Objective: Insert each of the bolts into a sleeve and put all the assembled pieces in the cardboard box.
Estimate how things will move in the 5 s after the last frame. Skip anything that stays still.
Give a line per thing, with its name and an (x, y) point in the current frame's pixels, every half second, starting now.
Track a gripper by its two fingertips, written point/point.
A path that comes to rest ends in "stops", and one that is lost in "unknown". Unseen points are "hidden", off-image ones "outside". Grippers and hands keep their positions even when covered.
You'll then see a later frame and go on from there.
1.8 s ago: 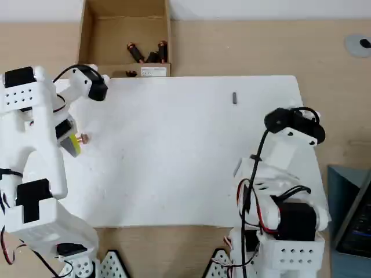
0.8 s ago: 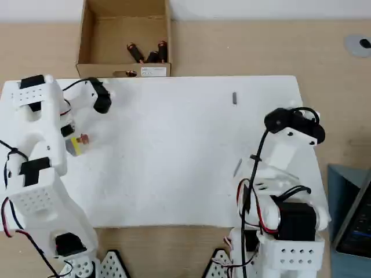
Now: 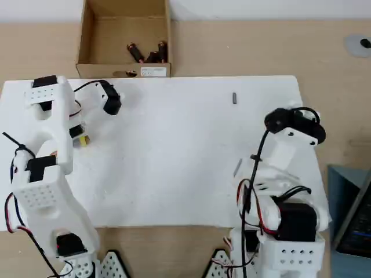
copper bolt: (70, 147) (69, 145) (68, 143) (72, 141) (88, 140) (107, 141) (123, 145) (139, 148) (148, 153) (154, 162) (157, 167)
left gripper: (84, 145)/(80, 137) (84, 135)/(77, 131) (83, 126)/(73, 125) (83, 124)/(70, 126) (89, 126)/(77, 131) (103, 127)/(92, 134) (119, 129)/(107, 136) (134, 131)/(121, 138) (148, 139)/(134, 142) (157, 153)/(143, 154) (153, 152)/(136, 153)
right gripper: (242, 160)/(254, 163) (243, 158)/(255, 160) (244, 155)/(256, 157) (238, 149)/(251, 149) (216, 142)/(229, 139) (194, 148)/(206, 143) (177, 164)/(188, 157) (160, 180)/(169, 170) stops

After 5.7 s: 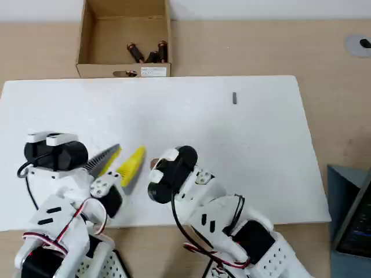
left gripper: (144, 147)/(120, 145) (121, 154)/(104, 153) (98, 162)/(88, 162) (89, 165)/(82, 166) stops
right gripper: (158, 180)/(168, 170) (166, 155)/(176, 147) (173, 130)/(184, 123) (161, 92)/(172, 86) (139, 51)/(150, 46) (136, 57)/(146, 52) (138, 60)/(151, 38) (142, 54)/(159, 29) (155, 50)/(170, 34) (186, 45)/(202, 35) (218, 46)/(234, 41)

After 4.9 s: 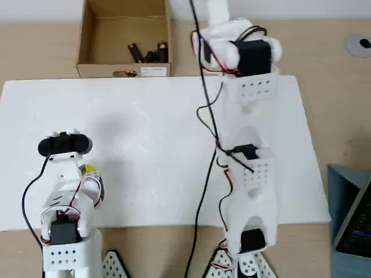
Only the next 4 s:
right gripper: (210, 41)/(227, 35) (249, 66)/(264, 64) (259, 98)/(273, 98) (244, 137)/(255, 137) (236, 156)/(245, 155) (234, 160)/(243, 158) (232, 164)/(241, 162) stops

